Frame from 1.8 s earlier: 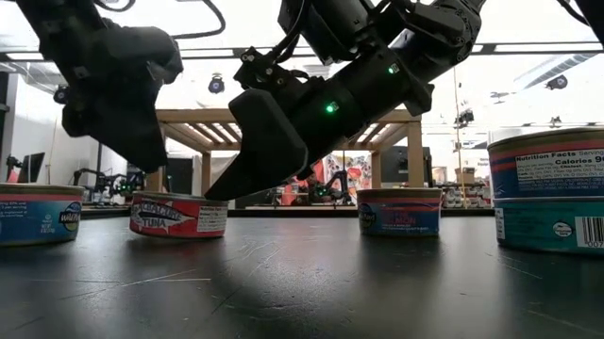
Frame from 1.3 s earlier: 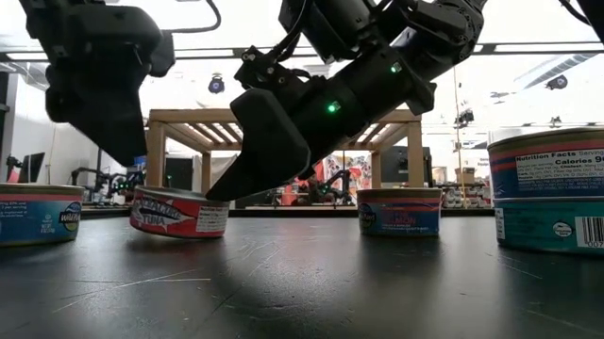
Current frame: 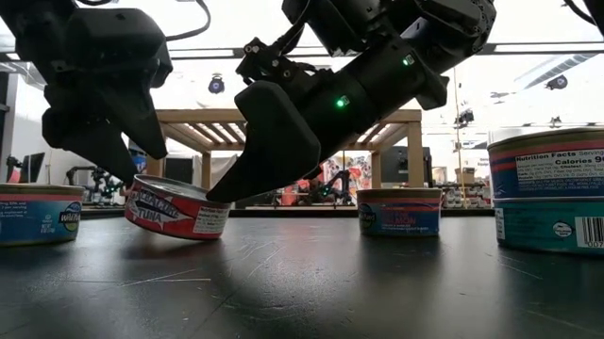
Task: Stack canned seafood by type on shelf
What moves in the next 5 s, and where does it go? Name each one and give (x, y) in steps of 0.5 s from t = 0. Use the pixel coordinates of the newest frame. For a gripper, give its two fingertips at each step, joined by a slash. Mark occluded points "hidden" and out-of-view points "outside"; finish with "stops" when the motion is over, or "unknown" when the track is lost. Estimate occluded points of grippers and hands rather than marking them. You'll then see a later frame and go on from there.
red tuna can: (178, 208) (180, 207) (187, 205) (191, 203) (194, 200) (202, 199) (238, 205) (273, 212) (289, 216) (276, 218) (263, 220)
left gripper: (133, 184)/(162, 157) (130, 202)/(163, 182) (142, 194)/(177, 175) (151, 187)/(188, 168) (160, 180)/(199, 161) (169, 173)/(206, 155) (175, 174)/(205, 155) (181, 174)/(204, 154) (190, 169)/(207, 150) (205, 155)/(217, 143) (220, 141)/(227, 135)
right gripper: (208, 198)/(214, 201) (210, 198)/(217, 201) (217, 198)/(223, 201) (219, 198)/(226, 202) (220, 200)/(226, 203) (223, 200)/(228, 204) (242, 194)/(247, 198) (260, 188)/(265, 191) (275, 184)/(280, 187) (285, 182)/(289, 185) (294, 181)/(298, 183)

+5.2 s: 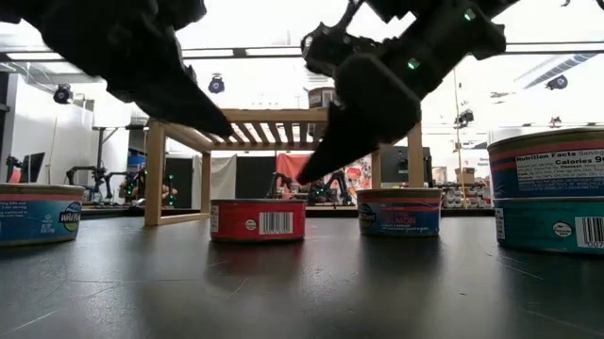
red tuna can: (258, 220) (258, 220) (257, 219) (242, 207) (218, 189) (212, 198) (190, 221) (196, 222) (203, 222) stops
left gripper: (226, 136)/(231, 132) (227, 179)/(233, 173) (222, 198)/(228, 192) (206, 202)/(213, 196) (187, 207)/(192, 201) (205, 187)/(211, 181) (233, 180)/(238, 173) (230, 179)/(235, 173) (227, 177)/(232, 172) (215, 184)/(220, 180) (183, 199)/(189, 194)
right gripper: (297, 180)/(302, 183) (308, 154)/(313, 158) (304, 141)/(309, 146) (278, 134)/(289, 154) (243, 126)/(264, 169) (241, 135)/(264, 167) (253, 151)/(258, 159) (244, 140)/(248, 149) (234, 129)/(239, 138) (228, 123)/(232, 132) (232, 133)/(237, 141)

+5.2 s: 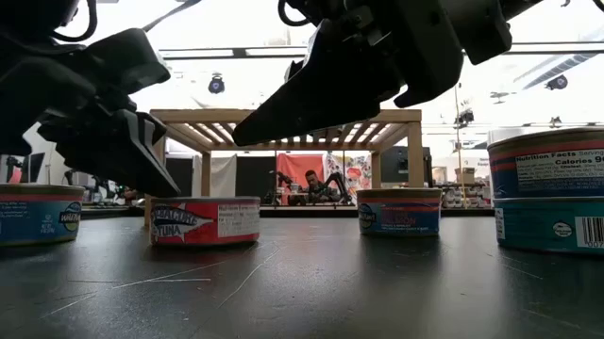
red tuna can: (205, 221) (205, 218) (165, 192) (199, 211) (211, 217) (206, 213) (194, 202) (181, 192) (212, 181) (243, 171) (269, 166)
blue Wild Planet can: (36, 215) (36, 215) (27, 215) (25, 215) (25, 215) (24, 215) (22, 214) stops
left gripper: (175, 199)/(180, 193) (174, 199)/(179, 193) (144, 218)/(150, 211) (163, 215)/(169, 208) (181, 203)/(187, 197) (188, 199)/(194, 193) (184, 207)/(190, 201) (179, 216)/(186, 209) (201, 173)/(207, 167) (223, 130)/(229, 125) (253, 71)/(259, 65)
right gripper: (233, 136)/(238, 144) (225, 155)/(233, 170) (233, 153)/(246, 189) (226, 162)/(233, 174) (231, 179)/(236, 185) (229, 187)/(236, 194) (211, 180)/(223, 185) (192, 172)/(210, 177) (222, 166)/(238, 167) (251, 159)/(265, 157) (276, 155)/(289, 151)

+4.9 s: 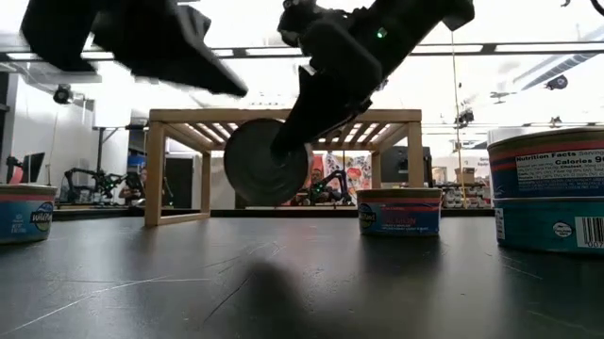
red tuna can: (268, 162) (286, 165) (289, 95) (287, 17) (280, 4) (274, 0) (270, 2) (268, 2) (267, 5) (257, 3) (247, 0)
left gripper: (241, 96)/(246, 91) (240, 49)/(247, 43) outside outside outside (216, 3)/(219, 0) (240, 9)/(240, 2) (250, 5)/(250, 0) (249, 6)/(249, 0) (243, 5)/(243, 0) (234, 2)/(234, 0)
right gripper: (275, 153)/(288, 149) (294, 155)/(303, 148) (301, 85)/(307, 90) (303, 8)/(307, 26) (294, 0)/(298, 11) (288, 0)/(292, 5) (284, 0)/(288, 7) (282, 0)/(286, 8) (281, 0)/(285, 11) outside outside

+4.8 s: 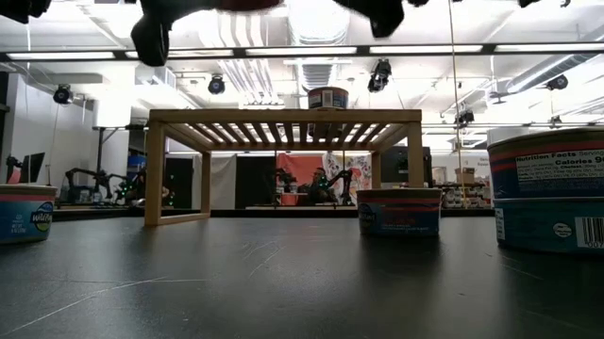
red tuna can: (247, 0) hidden hidden hidden hidden hidden hidden (255, 34) (262, 59) (269, 83) (273, 99)
left gripper: (238, 3)/(238, 0) (227, 1)/(227, 0) (227, 2)/(227, 0) (235, 3)/(235, 0) outside outside outside (193, 6)/(196, 3) (186, 16)/(189, 11) (179, 27)/(183, 20) (176, 35)/(180, 26)
right gripper: outside outside (262, 0)/(262, 6) (250, 0)/(250, 6) outside outside outside (267, 50)/(273, 29) (273, 73)/(279, 51) (279, 96)/(286, 72) (281, 109)/(289, 86)

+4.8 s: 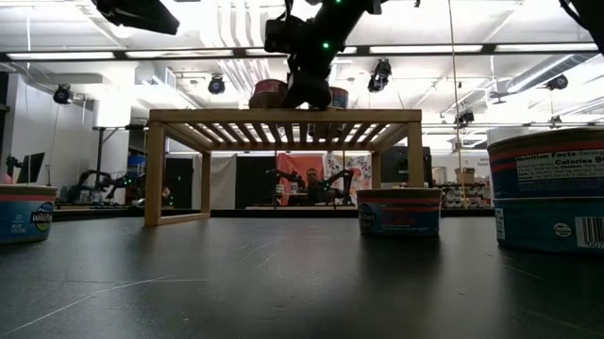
red tuna can: (273, 98) (273, 100) (273, 102) (273, 105) (273, 107) (273, 107) (273, 107) (273, 107) (273, 107) (274, 109) (277, 111)
left gripper: (175, 33)/(178, 24) (178, 37)/(183, 29) (182, 41)/(187, 32) (185, 41)/(191, 32) (186, 41)/(192, 32) (206, 39)/(211, 33) (231, 41)/(234, 37) (250, 73)/(254, 70) (259, 100)/(263, 96) (260, 109)/(263, 105) (260, 112)/(264, 108)
right gripper: (282, 109)/(290, 85) (280, 110)/(288, 88) (277, 110)/(286, 91) (275, 109)/(283, 93) (272, 100)/(278, 95) (292, 70)/(296, 71) (317, 40)/(321, 44) (330, 40)/(334, 45) stops

